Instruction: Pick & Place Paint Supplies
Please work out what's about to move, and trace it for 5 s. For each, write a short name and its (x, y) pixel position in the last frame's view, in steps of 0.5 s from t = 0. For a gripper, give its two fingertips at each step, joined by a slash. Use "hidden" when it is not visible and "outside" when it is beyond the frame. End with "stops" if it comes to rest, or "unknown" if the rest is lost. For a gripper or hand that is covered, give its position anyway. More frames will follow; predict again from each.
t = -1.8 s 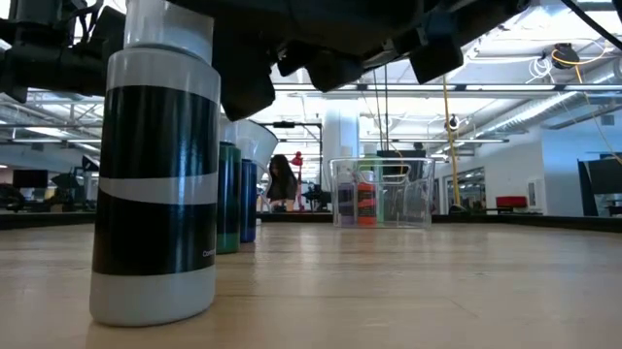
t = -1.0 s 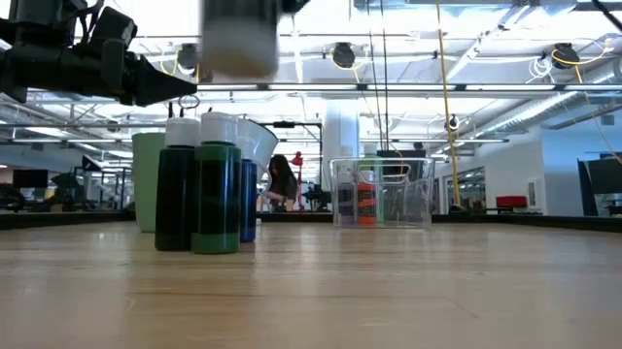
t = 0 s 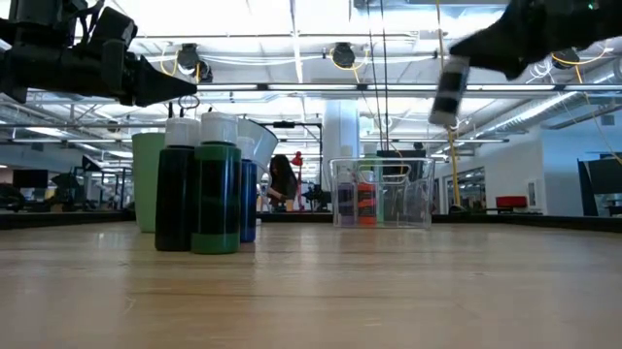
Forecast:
gray paint bottle: (450, 89) (389, 94) (385, 162) (388, 178) (391, 191) (392, 196) stops
robot's right gripper: (452, 40)/(452, 48) (386, 55)/(391, 57) (376, 123)/(382, 123) (380, 147)/(386, 147) (385, 149)/(392, 149) (384, 162)/(392, 163) (384, 167)/(392, 167) (381, 147)/(392, 149) (393, 27)/(395, 38) (460, 39)/(460, 40) (473, 70)/(473, 70)

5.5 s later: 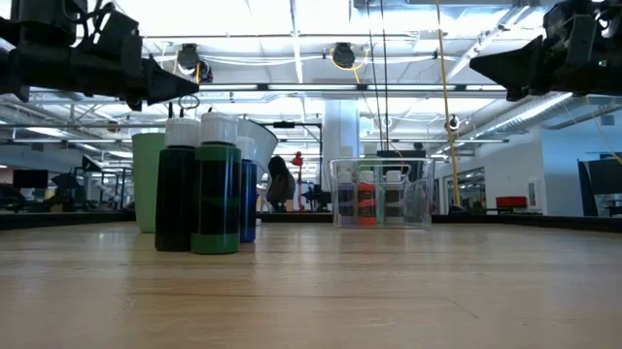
dark green paint bottle: (217, 184) (217, 184) (217, 184) (217, 184) (217, 184) (235, 162) (279, 108) (324, 54) (355, 52) (362, 120) (352, 159)
robot's left gripper: (206, 91)/(207, 91) (227, 48)/(227, 48) (258, 50)/(257, 50) (274, 62)/(243, 50) (276, 121)/(230, 117) (268, 147)/(225, 144) (256, 155)/(224, 154) (260, 127)/(242, 125) outside (356, 100)/(358, 99) (352, 132)/(353, 133)
robot's right gripper: (472, 72)/(472, 72) (472, 83)/(472, 83) (472, 83)/(472, 83) (472, 92)/(472, 92) (472, 93)/(472, 93) stops

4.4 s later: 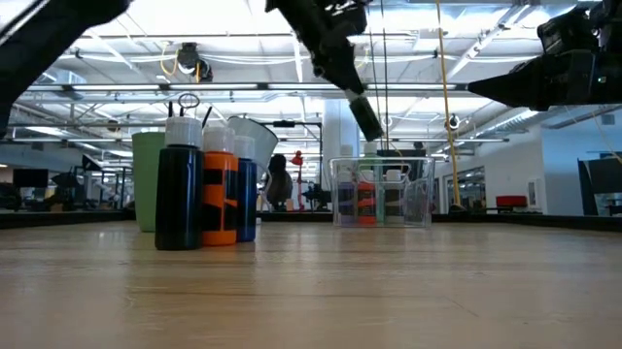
dark green paint bottle: (363, 112) (354, 151) (346, 185) (344, 194) stops
robot's left gripper: (359, 88)/(361, 87) (352, 127)/(353, 127) (351, 150)/(352, 151) (349, 167)/(350, 168) (352, 167)/(355, 170) (319, 110)/(322, 107) outside (229, 17)/(229, 16) (206, 59)/(206, 59) (200, 86)/(200, 85) (200, 85)/(200, 84)
robot's right gripper: (473, 97)/(472, 97) (473, 97)/(472, 97) (473, 97)/(472, 97) (473, 98)/(472, 98) (473, 98)/(472, 98) (473, 98)/(473, 98) (473, 100)/(473, 100) (473, 99)/(472, 99) (472, 96)/(472, 96) (442, 66)/(442, 66) (327, 72)/(327, 72)

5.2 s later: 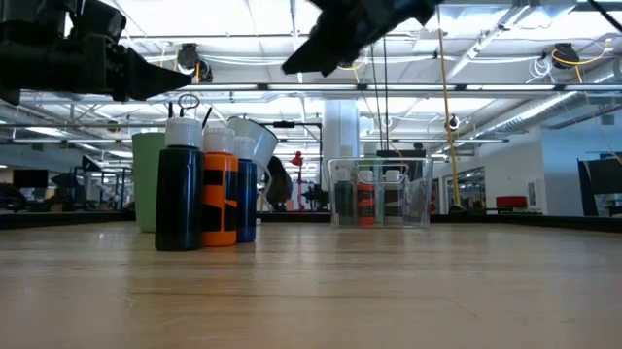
blue paint bottle: (241, 190) (241, 190) (241, 190) (241, 190) (239, 190) (278, 144) (317, 97) (354, 72) (378, 127) (371, 165) (366, 196)
robot's left gripper: (201, 85)/(200, 85) (201, 91)/(201, 91) (201, 95)/(201, 95) (201, 96)/(201, 96) (201, 98)/(201, 98) (201, 99)/(201, 99) (201, 101)/(201, 101) stops
robot's right gripper: (291, 68)/(291, 68) (262, 101)/(252, 104) (251, 116)/(235, 119) (252, 132)/(236, 135) (248, 158)/(236, 160) (248, 159)/(239, 161) (272, 107)/(267, 111) (353, 28)/(350, 33) (375, 103)/(376, 105) (362, 155)/(365, 154) (360, 173)/(364, 172)

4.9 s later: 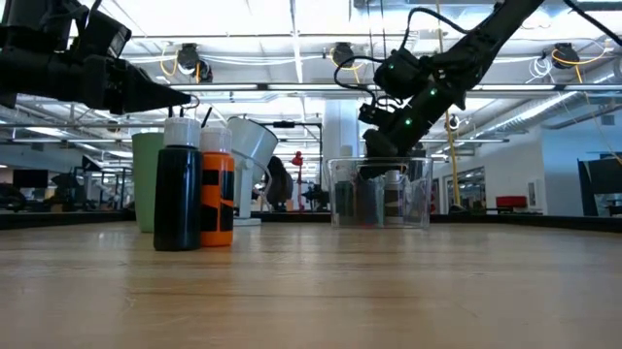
robot's left gripper: (201, 105)/(201, 105) (201, 105)/(201, 105) (201, 105)/(201, 105) (201, 104)/(201, 105) (201, 105)/(201, 105) (200, 83)/(199, 83) (224, 20)/(224, 19) (251, 51)/(250, 50) (257, 99)/(253, 98) (244, 134)/(218, 135) (241, 135)/(211, 135)
robot's right gripper: (361, 172)/(366, 171) (359, 168)/(365, 167) (357, 128)/(364, 129) (354, 13)/(349, 18) outside (470, 43)/(470, 43) (472, 55)/(472, 55) (472, 56)/(472, 56) (472, 72)/(472, 72) stops

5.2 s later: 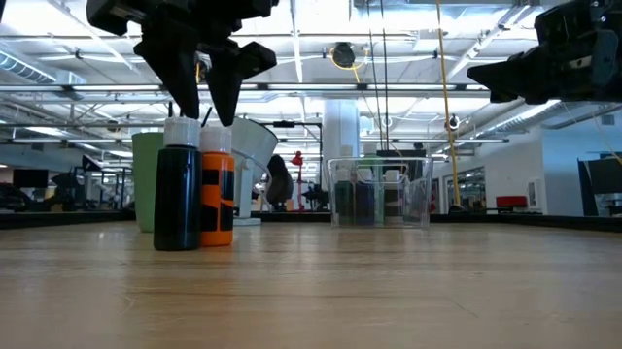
bright green paint bottle: hidden hidden hidden hidden hidden hidden hidden (380, 90) (383, 144) (359, 162) (344, 179)
robot's left gripper: (241, 136)/(211, 135) (228, 159)/(199, 160) (240, 155)/(211, 156) (237, 160)/(208, 160) (237, 164)/(209, 164) (233, 164)/(219, 164) (285, 100)/(278, 101) (371, 66)/(371, 67) (380, 115)/(380, 117) (357, 132)/(356, 133) (346, 148)/(345, 149)

